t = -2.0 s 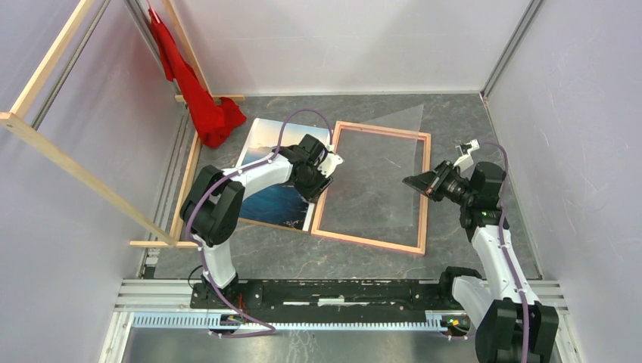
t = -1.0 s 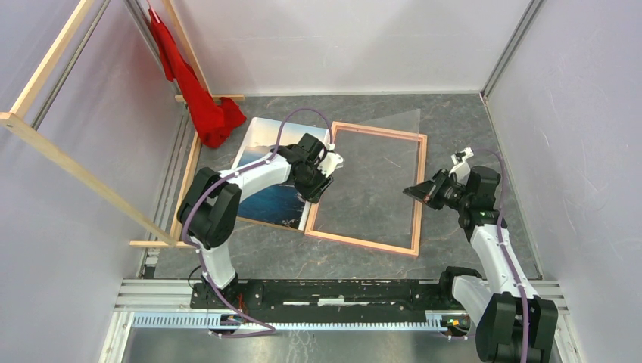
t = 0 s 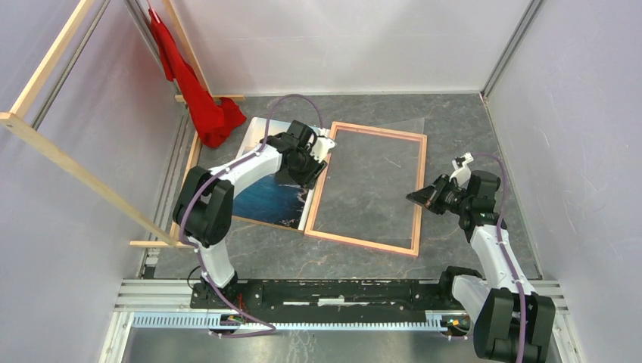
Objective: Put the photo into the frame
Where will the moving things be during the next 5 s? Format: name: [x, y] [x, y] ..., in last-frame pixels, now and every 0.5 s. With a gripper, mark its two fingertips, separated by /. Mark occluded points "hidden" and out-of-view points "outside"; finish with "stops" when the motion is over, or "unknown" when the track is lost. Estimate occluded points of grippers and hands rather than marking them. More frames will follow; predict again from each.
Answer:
clear glass pane: [370, 181] [368, 178] [369, 178] [368, 178] [366, 175] stops
robot's right gripper: [407, 196]/[407, 196] [404, 190]/[404, 190] [403, 188]/[403, 188] [402, 186]/[402, 186] [398, 184]/[398, 184] [394, 181]/[394, 181] [389, 178]/[389, 178] [388, 178]/[388, 178] [391, 181]/[391, 181] [389, 187]/[389, 187] [390, 187]/[390, 187]

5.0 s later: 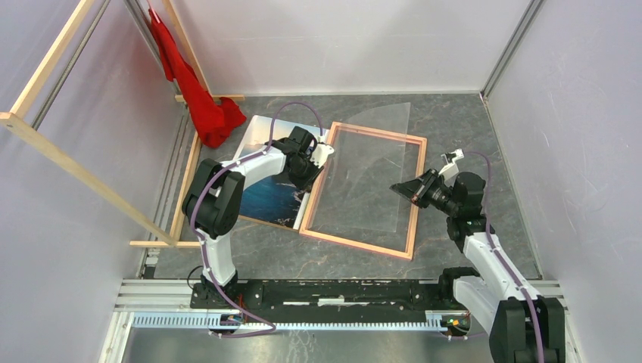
wooden picture frame: [368, 188] [368, 188] [368, 188] [368, 188] [370, 188] [372, 189] [373, 189] [379, 188] [386, 187] stops
clear glass pane: [362, 174] [364, 179] [366, 183] [367, 185] [369, 187] [372, 189] [373, 189] [379, 188] [386, 187] stops
robot's left gripper: [309, 190]/[311, 191] [309, 190]/[311, 191] [309, 190]/[310, 191] [310, 191]/[310, 191] [312, 192]/[313, 193] [314, 195]/[314, 196] [316, 197]/[316, 197] [330, 195]/[330, 195] [301, 150]/[311, 158] [218, 151]/[239, 156] [206, 159]/[227, 165]
robot's right gripper: [391, 187]/[391, 187] [400, 194]/[400, 194] [401, 202]/[401, 202] [401, 204]/[401, 204] [400, 202]/[409, 207] [401, 200]/[421, 209] [410, 197]/[434, 205] [412, 190]/[436, 198] [389, 182]/[412, 186] [299, 158]/[324, 154] [302, 162]/[326, 160]

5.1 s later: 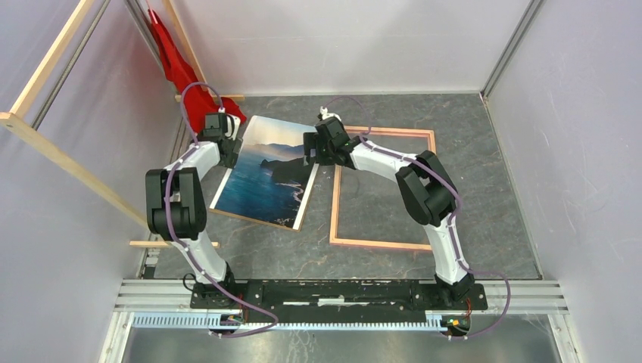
robot's left gripper: [205, 158]/[226, 164] [207, 161]/[227, 167] [210, 161]/[229, 167] [210, 160]/[229, 167] [211, 160]/[230, 167] [212, 160]/[231, 167] [215, 160]/[239, 169] [216, 156]/[239, 164] stops
robot's right gripper: [306, 160]/[330, 159] [312, 148]/[334, 150] [306, 144]/[327, 146] [304, 148]/[326, 147] [299, 154]/[320, 150] [299, 146]/[323, 142] [311, 158]/[335, 155] [314, 153]/[337, 153] [319, 142]/[342, 143] [312, 141]/[334, 141] [310, 147]/[333, 142]

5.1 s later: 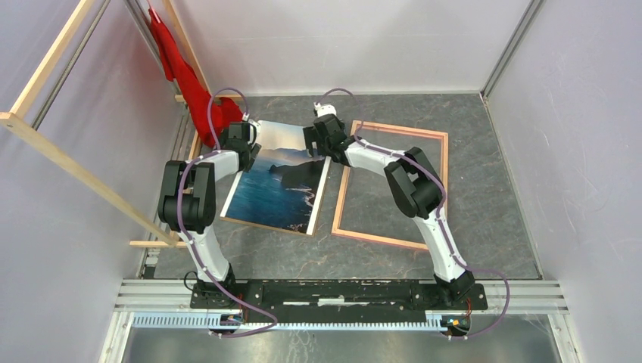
seascape photo: [281, 174] [284, 177] [288, 179] [288, 180] [289, 181] [289, 181] [288, 181] [287, 181] [288, 181] [291, 183] [295, 184]
brown backing board: [282, 176] [285, 178] [288, 180] [290, 181] [291, 181] [291, 181] [290, 181] [289, 181] [290, 182] [292, 183] [295, 185]
robot's left gripper: [219, 154]/[241, 164] [221, 153]/[243, 164] [223, 155]/[245, 167] [225, 155]/[247, 166] [225, 157]/[247, 169] [227, 159]/[249, 171] [227, 157]/[248, 169] [227, 155]/[248, 168] [227, 155]/[247, 168] [227, 154]/[247, 167] [234, 158]/[254, 172]
robot's right gripper: [310, 149]/[333, 143] [295, 157]/[317, 148] [318, 133]/[340, 131] [318, 148]/[341, 146] [326, 159]/[350, 158] [322, 157]/[345, 156] [320, 157]/[342, 155] [317, 157]/[340, 153] [310, 162]/[332, 155] [318, 157]/[342, 151] [326, 146]/[350, 146]

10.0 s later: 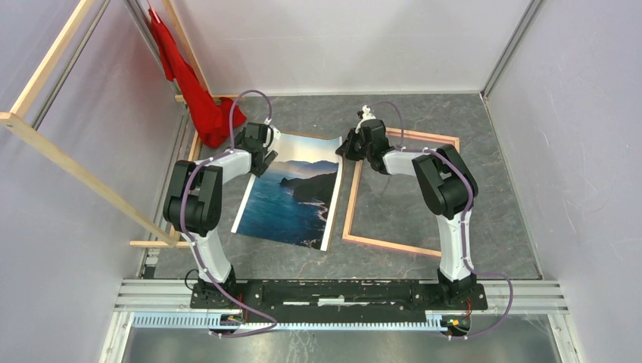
seascape photo: [291, 189] [308, 178] [396, 151] [493, 150] [454, 196] [435, 200] [420, 194] [408, 192] stops
robot's left gripper: [234, 154]/[254, 169] [230, 166]/[250, 182] [225, 167]/[246, 183] [226, 172]/[248, 188] [226, 172]/[248, 188] [226, 173]/[247, 190] [228, 173]/[249, 190] stops
robot's right gripper: [337, 151]/[337, 151] [343, 129]/[343, 129] [451, 116]/[451, 116] [483, 103]/[483, 103] [408, 159]/[408, 159] [397, 154]/[397, 154] [387, 142]/[387, 142] [406, 134]/[406, 134] [415, 138]/[415, 138] [418, 136]/[419, 137] [401, 126]/[416, 146]

